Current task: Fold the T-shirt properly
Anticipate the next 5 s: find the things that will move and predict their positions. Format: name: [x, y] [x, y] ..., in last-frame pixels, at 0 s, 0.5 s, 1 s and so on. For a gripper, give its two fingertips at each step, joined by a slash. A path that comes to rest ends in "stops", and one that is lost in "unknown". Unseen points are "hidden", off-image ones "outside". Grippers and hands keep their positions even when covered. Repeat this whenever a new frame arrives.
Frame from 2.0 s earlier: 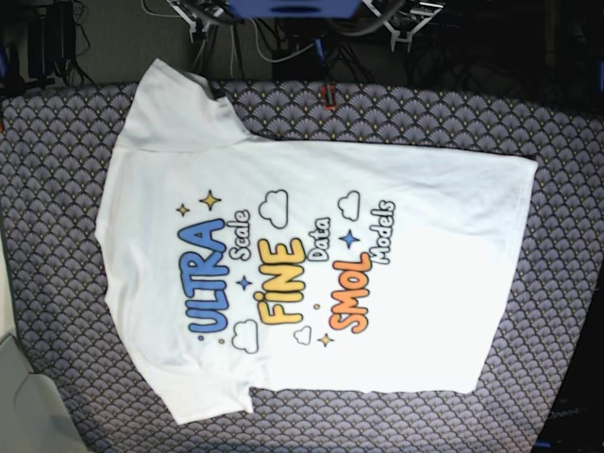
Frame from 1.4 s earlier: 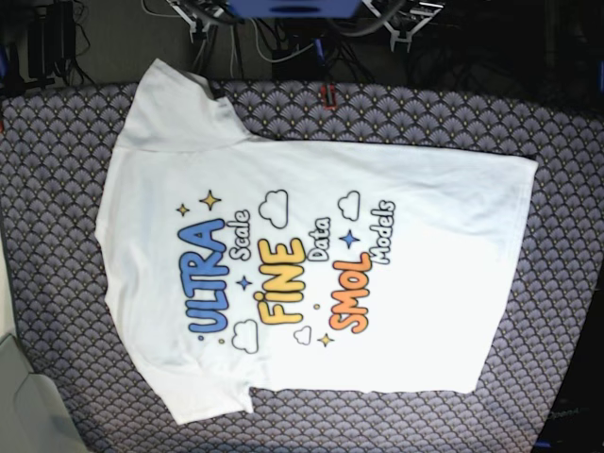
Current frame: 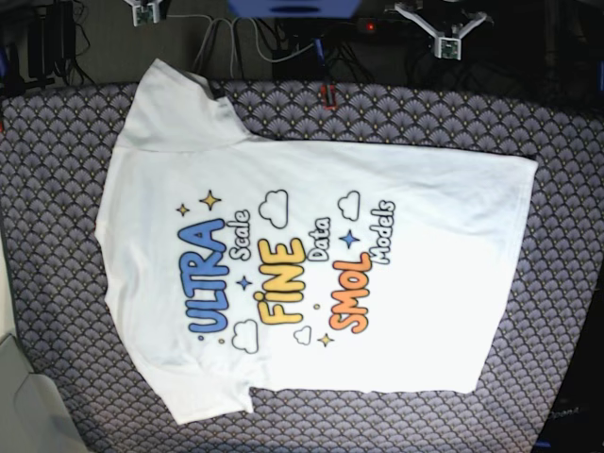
robot's left gripper: [427, 48]/[426, 48] [433, 77]/[433, 77] [454, 108]/[420, 103] [489, 124]/[455, 122] [488, 133]/[455, 131] [497, 133]/[465, 131] [505, 132]/[472, 131] [523, 142]/[490, 143] [557, 157]/[526, 169] [537, 163]/[507, 176] [522, 170]/[521, 170]
robot's right gripper: [166, 15]/[165, 15] [118, 57]/[108, 59] [134, 118]/[116, 122] [147, 151]/[129, 155] [141, 119]/[125, 121] [144, 114]/[128, 116] [153, 117]/[137, 119] [147, 118]/[145, 118] stops

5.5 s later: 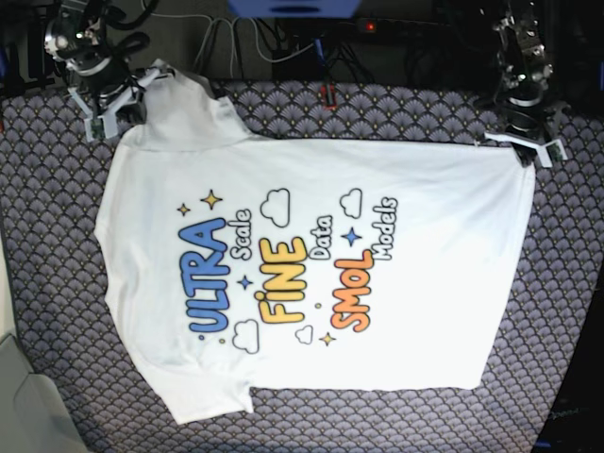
white printed T-shirt: [298, 258] [296, 257] [295, 257] [296, 263] [296, 271] [295, 285] [293, 300] [292, 305] stops
robot's left gripper: [523, 164]/[522, 164] [517, 163]/[516, 164] [519, 165]/[518, 166] [499, 169]/[498, 169] [508, 203]/[506, 203] [511, 244]/[510, 244] [521, 276]/[520, 277] [502, 304]/[501, 305] [503, 313]/[501, 314] [510, 316]/[509, 316] [509, 310]/[508, 311]
robot's right gripper: [144, 118]/[142, 118] [139, 119]/[138, 120] [135, 127]/[133, 128] [125, 152]/[123, 153] [112, 181]/[110, 181] [101, 221]/[99, 222] [110, 243]/[108, 243] [114, 276]/[112, 277] [127, 285]/[125, 286] [150, 299]/[149, 300] [146, 299]/[144, 300]

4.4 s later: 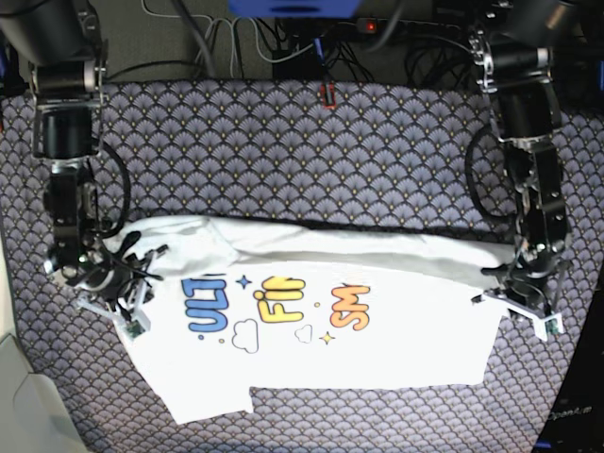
robot's left gripper: [510, 316]/[509, 316] [508, 312]/[507, 312] [511, 308]/[510, 308] [511, 310]/[510, 311] [511, 315]/[509, 316] [520, 311]/[501, 318] [522, 254]/[504, 260] [530, 242]/[514, 251] [525, 243]/[509, 252] [504, 251]/[502, 252] [506, 250]/[504, 250]
robot's right gripper: [150, 295]/[148, 296] [145, 300]/[144, 301] [146, 303]/[144, 304] [147, 308]/[145, 309] [168, 311]/[167, 312] [174, 302]/[154, 318] [138, 282]/[114, 295] [139, 278]/[116, 292] [130, 279]/[106, 292] [116, 248]/[92, 260] [122, 242]/[100, 252]

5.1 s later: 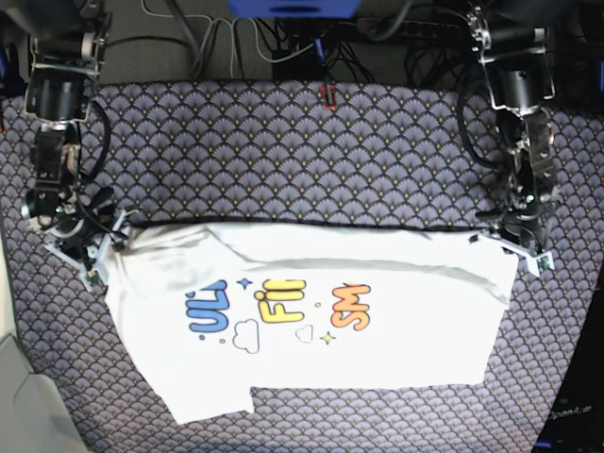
white printed T-shirt: [297, 310] [295, 305] [292, 284] [284, 252] [285, 229] [294, 213] stops
robot's left gripper: [506, 250]/[504, 251] [506, 244]/[504, 245] [507, 217]/[505, 217] [504, 189]/[502, 190] [511, 156]/[509, 157] [525, 140]/[523, 141] [526, 138]/[524, 139] [542, 136]/[516, 140] [569, 155]/[543, 161] [582, 224]/[557, 234] [541, 278]/[516, 288]
robot's right gripper: [122, 243]/[104, 251] [105, 232]/[103, 233] [100, 213]/[98, 214] [75, 179]/[73, 180] [88, 143]/[86, 144] [90, 133]/[88, 134] [90, 130]/[88, 132] [95, 125]/[75, 138] [64, 151]/[43, 162] [96, 220]/[76, 232] [121, 273]/[103, 283]

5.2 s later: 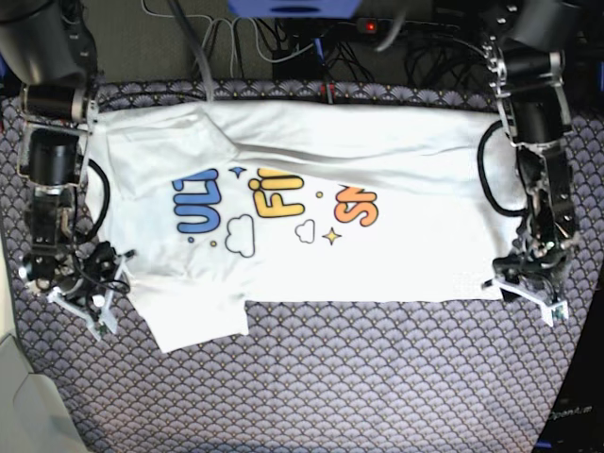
white printed T-shirt: [294, 209] [294, 209] [294, 209] [294, 209] [294, 209] [294, 209] [294, 208] [294, 197] [294, 184] [294, 171] [294, 163]
robot's left gripper: [531, 287]/[506, 297] [531, 297]/[507, 307] [516, 273]/[492, 281] [508, 284]/[485, 291] [511, 286]/[488, 294] [499, 292]/[498, 292] [496, 289]/[494, 289] [516, 288]/[514, 288] [525, 264]/[524, 264] [525, 223]/[524, 223] [524, 203]/[523, 203]
robot's right gripper: [127, 282]/[109, 291] [138, 271]/[120, 279] [135, 274]/[134, 275] [137, 275]/[135, 275] [138, 275]/[136, 275] [137, 275]/[136, 276] [127, 280]/[125, 281] [122, 267]/[120, 268] [94, 249]/[92, 250] [96, 207]/[94, 209] [100, 175]/[98, 176]

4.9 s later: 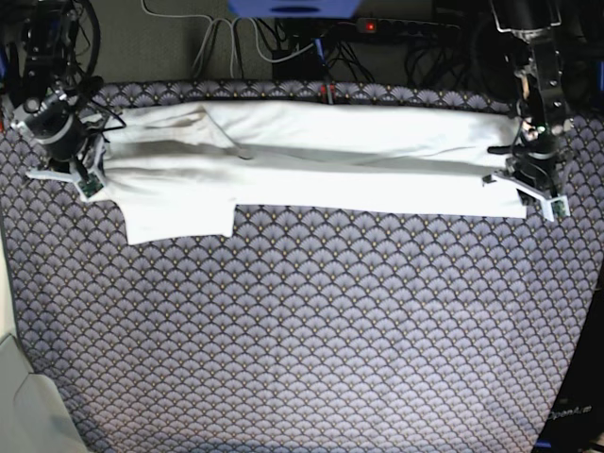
robot's left gripper: [524, 203]/[523, 203] [533, 201]/[532, 201] [536, 187]/[524, 190] stops
robot's right gripper: [100, 175]/[98, 177] [101, 167]/[99, 168] [103, 155]/[95, 161] [71, 178]/[49, 190] [87, 202]/[65, 215] [103, 205]/[82, 218] [105, 180]/[84, 195] [119, 148]/[97, 162] [89, 144]/[68, 156] [92, 214]/[69, 228] [133, 224]/[112, 237]

